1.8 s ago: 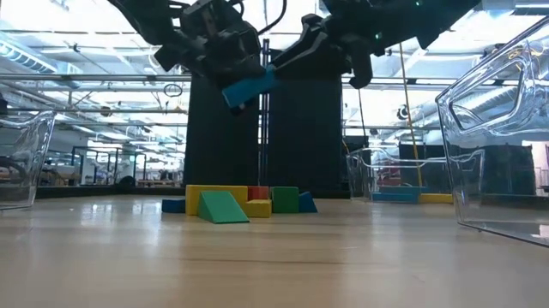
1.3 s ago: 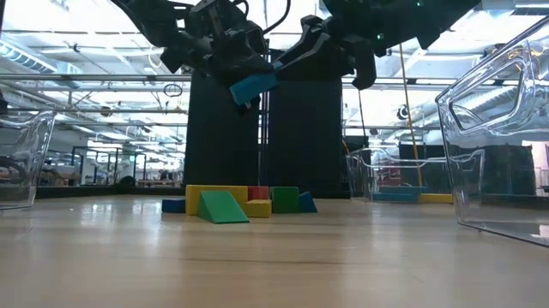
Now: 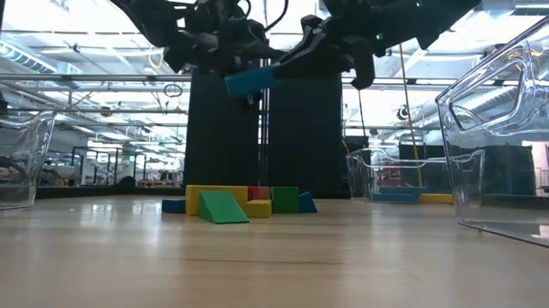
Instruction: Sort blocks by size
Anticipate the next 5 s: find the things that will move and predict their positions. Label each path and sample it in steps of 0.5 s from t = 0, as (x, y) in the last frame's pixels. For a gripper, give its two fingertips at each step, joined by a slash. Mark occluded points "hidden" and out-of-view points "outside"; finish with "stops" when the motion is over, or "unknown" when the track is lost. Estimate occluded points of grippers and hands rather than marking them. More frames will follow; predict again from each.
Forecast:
light blue rectangular block: (256, 80) (281, 91) (342, 118) (384, 137) (405, 164) (414, 177) (422, 185) (426, 190) stops
dark blue rectangular block: (184, 206) (184, 206) (184, 206) (184, 206) (184, 206) (184, 206) (184, 206) (184, 206) (183, 204) (183, 201) (189, 193)
robot's left gripper: (279, 80)/(273, 55) (264, 77)/(259, 48) (228, 87)/(224, 67) (203, 133)/(202, 120) (189, 155)/(189, 143) (189, 154)/(189, 142) (197, 150)/(186, 139) (183, 192)/(182, 179) (195, 204)/(209, 194) (195, 204)/(207, 197) (182, 209)/(188, 208)
robot's right gripper: (273, 70)/(272, 68) (296, 82)/(296, 79) (353, 108)/(353, 106) (392, 130)/(393, 128) (403, 142)/(404, 139) (404, 144)/(408, 140) (376, 136)/(378, 136) (364, 126)/(367, 127) (360, 121)/(362, 122) stops

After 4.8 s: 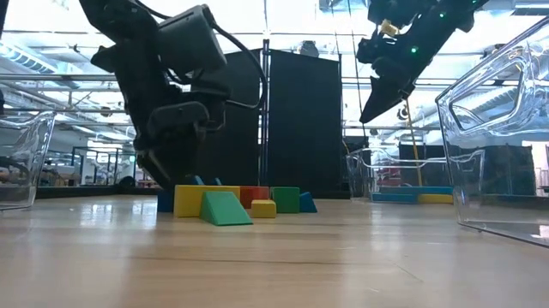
dark blue rectangular block: (184, 199) (196, 183) (209, 167) (241, 144) (275, 120) (279, 119) (282, 118) (284, 114) (287, 111) (301, 115) (323, 122)
robot's left gripper: (184, 208)/(193, 206) (180, 207)/(182, 207) (205, 175)/(206, 175) (242, 149)/(242, 149) (282, 122)/(282, 121) (286, 120)/(286, 119) (285, 121)/(285, 119) (286, 118)/(287, 117) (291, 113)/(292, 112) (279, 126)/(281, 124) (245, 146)/(247, 146)
robot's right gripper: (360, 121)/(362, 121) (360, 120)/(362, 120) (359, 117)/(361, 118) (345, 101)/(347, 103) (317, 110)/(316, 112) (302, 99)/(301, 105) (298, 103)/(298, 107) (297, 95)/(296, 99) (299, 100)/(298, 102) (300, 103)/(300, 104) (328, 128)/(328, 127)

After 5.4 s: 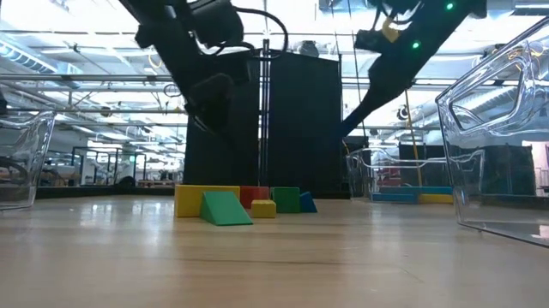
dark blue rectangular block: (345, 128) (372, 121) (378, 136) (383, 151) (389, 166) (391, 182) (392, 192) stops
robot's left gripper: (232, 148)/(234, 147) (200, 157)/(201, 156) (192, 169)/(191, 169) (192, 169)/(192, 170) (192, 168)/(192, 170) (203, 161)/(202, 163) (221, 151)/(221, 152) (250, 166)/(252, 171) (256, 189)/(260, 195) stops
robot's right gripper: (358, 114)/(359, 113) (380, 112)/(381, 111) (393, 125)/(394, 124) (389, 135)/(390, 135) (387, 151)/(391, 150) (380, 145)/(385, 144) (357, 107)/(362, 109) (337, 86)/(341, 90) (337, 83)/(341, 87) (337, 82)/(341, 86) (334, 90)/(338, 93)

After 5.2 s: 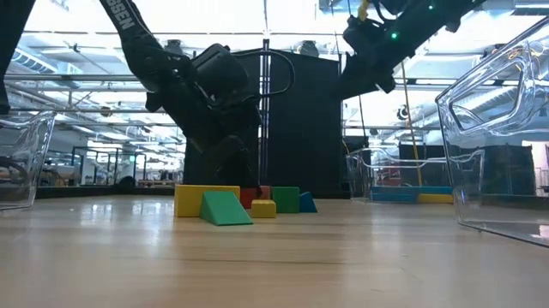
red triangular block: (255, 197) (256, 161) (260, 132) (267, 112) (274, 92) (280, 76) (282, 70) (282, 69) (287, 71) (309, 64) (362, 52)
robot's left gripper: (257, 190)/(259, 193) (264, 165)/(265, 166) (268, 130)/(268, 129) (281, 106)/(279, 108) (281, 90)/(276, 77) (285, 75)/(281, 60) (286, 69)/(281, 53) (290, 68)/(286, 53) (289, 72)/(286, 56) (290, 74)/(287, 58) (280, 90)/(275, 75)
robot's right gripper: (330, 96)/(334, 99) (316, 109)/(319, 112) (321, 99)/(324, 103) (315, 100)/(316, 106) (320, 67)/(314, 62) (303, 54)/(296, 44) (296, 71)/(289, 58) (295, 75)/(287, 61) (288, 78)/(284, 68) (299, 76)/(295, 72) (362, 54)/(358, 60)

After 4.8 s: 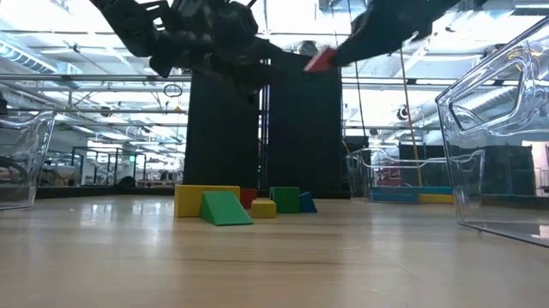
red triangular block: (322, 61) (423, 40) (525, 19) hidden hidden hidden hidden hidden hidden hidden hidden
clear plastic bin: (499, 144) (499, 144) (499, 144) (499, 144) (502, 124) (511, 146) stops
robot's left gripper: (288, 72)/(280, 53) (275, 100)/(273, 89) (274, 103)/(273, 91) (273, 106)/(272, 95) (272, 107)/(271, 97) (273, 107)/(272, 97) (273, 107)/(272, 97) (261, 123)/(259, 115) (246, 146)/(241, 143) (242, 153)/(237, 152) (239, 157)/(236, 157)
robot's right gripper: (329, 61)/(326, 62) (423, 27)/(413, 44) outside/(542, 27) outside outside outside outside (366, 58)/(366, 63) (314, 133)/(313, 131) (308, 191)/(303, 188) (304, 199)/(302, 195)

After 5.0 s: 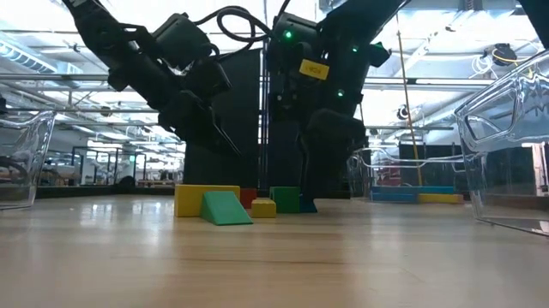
blue triangular block: (305, 203) (305, 203) (342, 186) (375, 125) (430, 61) (481, 37) hidden hidden hidden hidden hidden
robot's right gripper: (304, 199)/(302, 195) (310, 220)/(308, 218) (358, 186)/(354, 186) (383, 127)/(378, 132) (444, 53)/(439, 64) outside outside outside outside outside outside

